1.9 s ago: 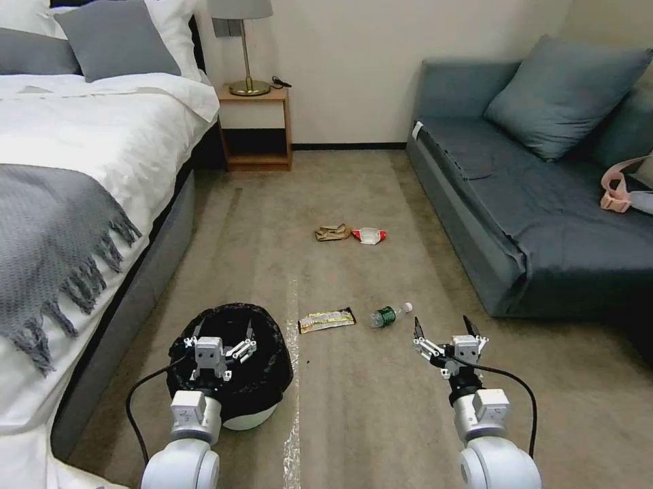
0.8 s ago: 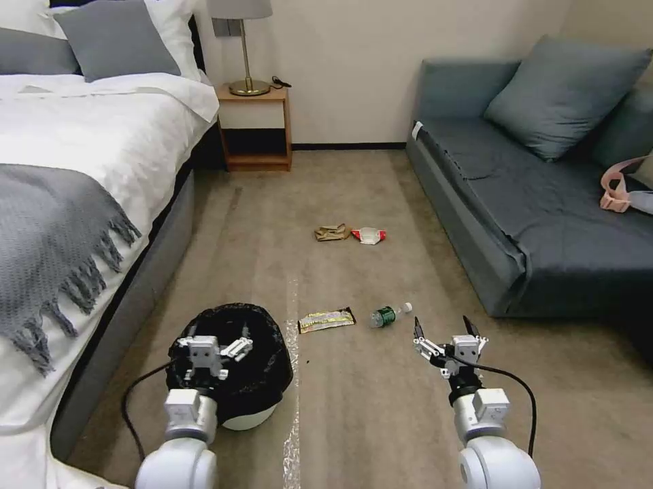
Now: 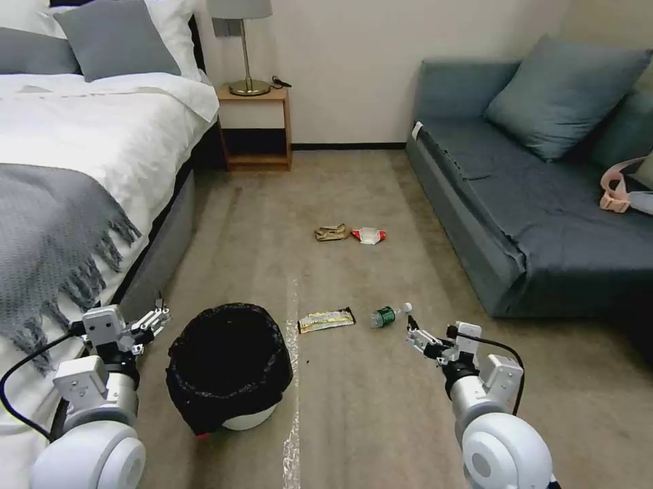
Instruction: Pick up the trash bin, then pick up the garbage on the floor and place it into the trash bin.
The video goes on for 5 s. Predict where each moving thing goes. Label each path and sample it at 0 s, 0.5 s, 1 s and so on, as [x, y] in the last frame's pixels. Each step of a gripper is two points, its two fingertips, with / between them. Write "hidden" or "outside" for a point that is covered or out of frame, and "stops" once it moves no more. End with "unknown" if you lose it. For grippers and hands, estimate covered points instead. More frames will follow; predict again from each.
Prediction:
trash bin with black liner: [230, 368] [230, 368] [230, 368] [230, 368] [223, 367] [212, 366] [202, 362] [199, 347] [193, 343] [163, 325] [149, 323]
yellow and silver wrapper: [326, 320] [326, 320] [326, 320] [326, 320] [326, 320] [326, 320] [326, 320] [326, 320] [327, 323] [327, 338] [326, 351]
plastic bottle with green label: [390, 315] [390, 315] [390, 315] [390, 315] [390, 315] [390, 315] [390, 315] [390, 315] [391, 318] [394, 333] [394, 345]
crumpled brown paper bag: [333, 232] [333, 232] [333, 232] [333, 232] [333, 232] [333, 232] [333, 232] [333, 232] [333, 234] [333, 243] [332, 250]
red and white wrapper: [369, 235] [369, 235] [369, 235] [369, 235] [369, 235] [369, 235] [369, 235] [369, 235] [370, 237] [371, 245] [372, 253]
robot's left gripper: [99, 309]/[161, 297] [115, 330]/[170, 318] [157, 347]/[191, 341] [163, 354]/[197, 348] [178, 359]/[191, 357] [180, 358]/[184, 357] [154, 336]/[156, 336] [146, 325]/[148, 324] [143, 324]/[145, 324] [102, 304]/[104, 303] [76, 303]/[79, 303]
robot's right gripper: [455, 330]/[411, 320] [452, 320]/[407, 318] [440, 318]/[398, 317] [439, 318]/[397, 317] [435, 309]/[394, 308] [425, 321]/[385, 319] [423, 318]/[383, 316] [421, 323]/[381, 322] [424, 323]/[385, 321] [422, 337]/[383, 335] [414, 349]/[375, 349]

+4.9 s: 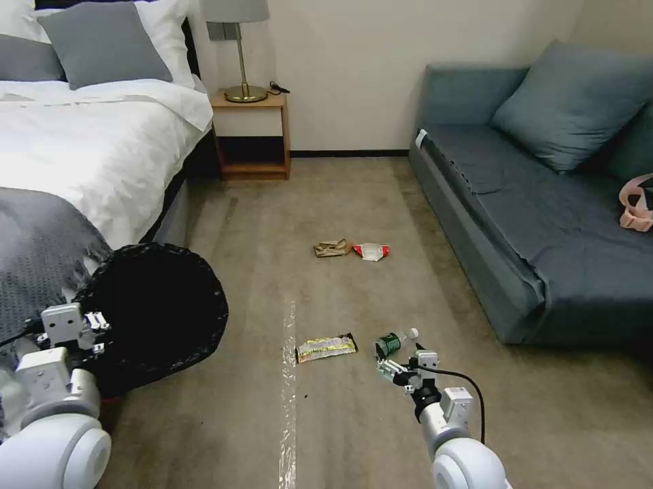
trash bin with black liner: [151, 322] [142, 325] [134, 320] [132, 322] [140, 338] [148, 346] [159, 343] [170, 339] [178, 344] stops
yellow and silver wrapper: [326, 348] [326, 361] [326, 380] [327, 396] [327, 407] [328, 413] [328, 413] [328, 413] [328, 413] [328, 408] [330, 399]
plastic bottle with green label: [394, 342] [396, 356] [400, 375] [403, 391] [405, 401] [406, 407] stops
crumpled brown paper bag: [332, 249] [332, 255] [333, 265] [334, 274] [334, 279] stops
red and white wrapper: [371, 252] [372, 259] [374, 270] [376, 278] [377, 282] stops
robot's left gripper: [83, 302]/[85, 302] [72, 306]/[75, 305] [75, 298]/[78, 297] [64, 298]/[67, 298] [80, 320]/[83, 320] [94, 330]/[96, 330] [111, 317]/[113, 317] [122, 320]/[124, 320] [129, 327]/[131, 327] stops
robot's right gripper: [417, 348]/[377, 348] [410, 363]/[370, 365] [406, 379]/[366, 381] [402, 376]/[363, 380] [387, 352]/[350, 360] [327, 328]/[298, 345] [335, 356]/[313, 381] [339, 385]/[322, 415] [344, 392]/[328, 422] [347, 396]/[335, 417] [344, 399]/[342, 403]

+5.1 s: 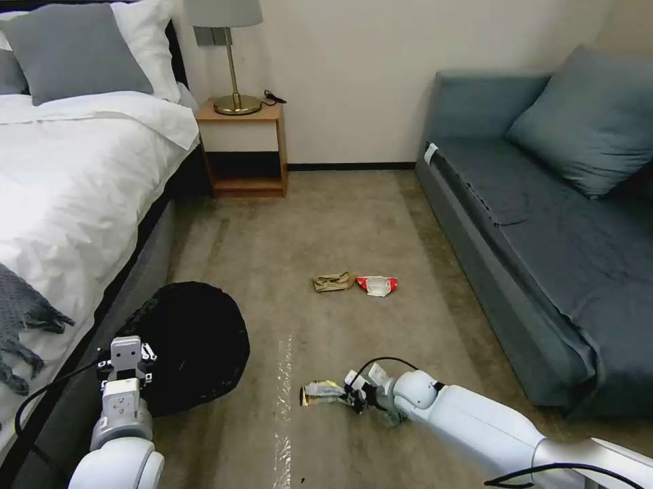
trash bin with black liner: [181, 349] [182, 349] [209, 350] [210, 347] [211, 344] [214, 342] [217, 341] [207, 334] stops
yellow and silver wrapper: [331, 395] [314, 329] [215, 294] [219, 310] [224, 326] [221, 339] [216, 350] [202, 351] stops
robot's left gripper: [132, 332]/[134, 331] [134, 332]/[136, 332] [164, 333]/[166, 333] [168, 325]/[170, 325] [169, 326]/[171, 326] [176, 332]/[178, 332] [175, 324]/[177, 324] [159, 314]/[161, 314] stops
robot's right gripper: [343, 394]/[343, 395] [324, 332]/[324, 333] [228, 304]/[228, 305] [233, 330]/[233, 330] [249, 327]/[236, 339] [286, 329]/[260, 354] [351, 341]/[326, 363] [384, 377]/[357, 393] [400, 385]/[383, 417] [410, 391]/[401, 428] [403, 399]/[395, 435]

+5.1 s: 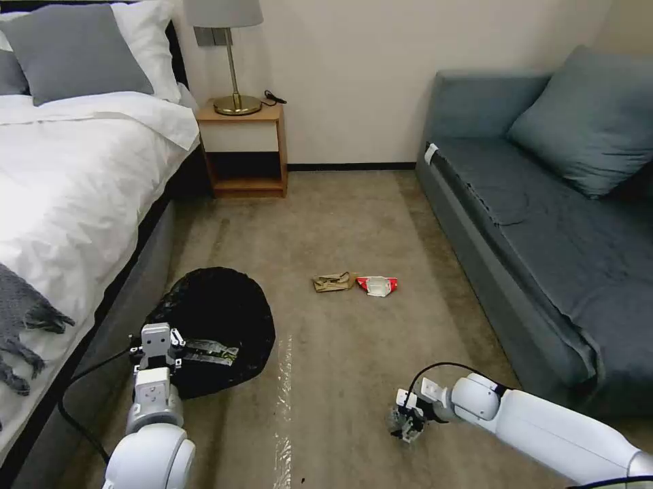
trash bin with black liner: [207, 333] [205, 336] [207, 339] [222, 340] [233, 339] [227, 338] [206, 338] [188, 338] stops
yellow and silver wrapper: [203, 351] [201, 355] [203, 358] [217, 359] [228, 356] [222, 354] [199, 358] [183, 360] stops
plastic bottle with green label: [410, 414] [402, 397] [378, 371] [295, 308] [232, 301] [235, 314] [209, 341] [193, 343] stops
crumpled brown paper bag: [334, 282] [334, 282] [334, 282] [334, 282] [334, 282] [334, 282] [334, 282] [334, 282] [334, 285] [334, 292] [335, 298]
red and white wrapper: [377, 285] [377, 285] [377, 285] [377, 285] [377, 285] [377, 285] [377, 285] hidden [378, 288] [379, 295] [381, 302]
robot's left gripper: [161, 316]/[163, 316] [158, 317]/[160, 317] [158, 324]/[160, 324] [180, 322]/[182, 322] [186, 322]/[188, 322] [178, 323]/[180, 323] [144, 325]/[146, 325] [133, 325]/[135, 324] stops
robot's right gripper: [402, 399]/[395, 433] [397, 408]/[393, 423] [366, 364]/[363, 370] [286, 297]/[281, 302] [212, 286]/[206, 291] [237, 287]/[218, 301] [279, 262]/[246, 281] [385, 282]/[353, 293] [400, 298]/[369, 306] stops

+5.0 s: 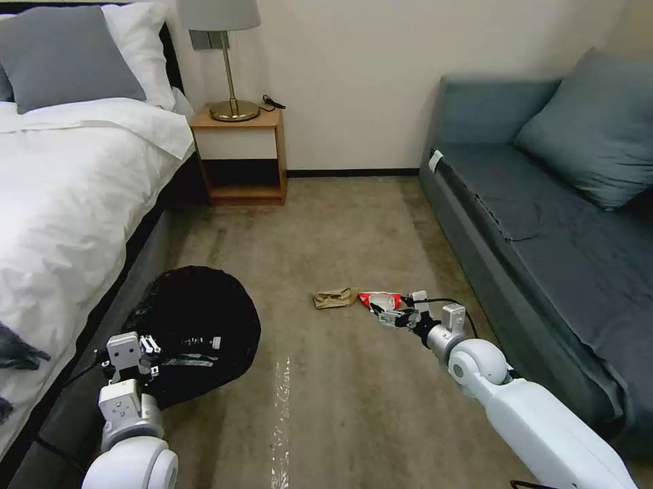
yellow and silver wrapper: [185, 360] [183, 363] [184, 365] [182, 367] [178, 367] [175, 367] [179, 363] [173, 362] [169, 362] stops
plastic bottle with green label: [193, 344] [192, 347] [193, 349] [191, 351] [188, 351] [185, 351] [189, 349] [183, 347] [179, 347] stops
crumpled brown paper bag: [335, 298] [335, 314] [335, 332] [330, 358] [329, 373] [329, 388] [329, 394] [329, 394] [328, 394] [327, 394] [330, 380]
red and white wrapper: [381, 302] [383, 317] [384, 336] [385, 363] [386, 378] [388, 393] [389, 399] stops
robot's right gripper: [403, 299]/[372, 305] [401, 304]/[371, 311] [398, 310]/[368, 317] [394, 312]/[364, 320] [384, 312]/[355, 323] [348, 308]/[324, 328] [334, 370]/[321, 404] [334, 375]/[323, 409] [329, 379]/[321, 408] [324, 390]/[321, 402] [325, 384]/[325, 384]

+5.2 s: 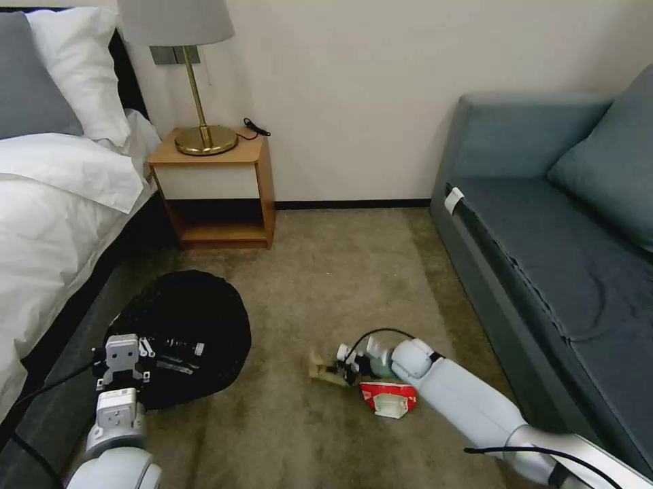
trash bin with black liner: [178, 340] [180, 338] [189, 331] [189, 332] [185, 334] [180, 337] [180, 336] [183, 326] [182, 329] [181, 332] [180, 334]
yellow and silver wrapper: [167, 362] [169, 360] [178, 355] [179, 355] [172, 358] [166, 360] [166, 359] [167, 350] [165, 353] stops
plastic bottle with green label: [177, 347] [180, 344] [189, 337] hidden hidden hidden hidden hidden hidden hidden hidden
crumpled brown paper bag: [333, 371] [272, 281] [207, 289] [200, 316] [193, 333] [186, 345] [186, 345] [191, 334] [189, 337] [188, 340] [187, 342]
robot's left gripper: [130, 322]/[132, 322] [132, 318]/[134, 318] [141, 315]/[143, 314] [142, 314]/[144, 314] [133, 316]/[135, 315] [130, 317]/[132, 317] [130, 315]/[132, 315] [133, 306]/[135, 305] [132, 311]/[134, 310] [128, 315]/[131, 315] [128, 316]/[130, 316]
robot's right gripper: [329, 367]/[329, 367] [267, 281]/[267, 281] [196, 281]/[196, 281] [210, 316]/[201, 326] [276, 304]/[256, 332] [354, 327]/[335, 357] [373, 368]/[359, 402] [388, 379]/[376, 412] [393, 383]/[380, 415] [389, 390]/[381, 408] [385, 400]/[384, 401]

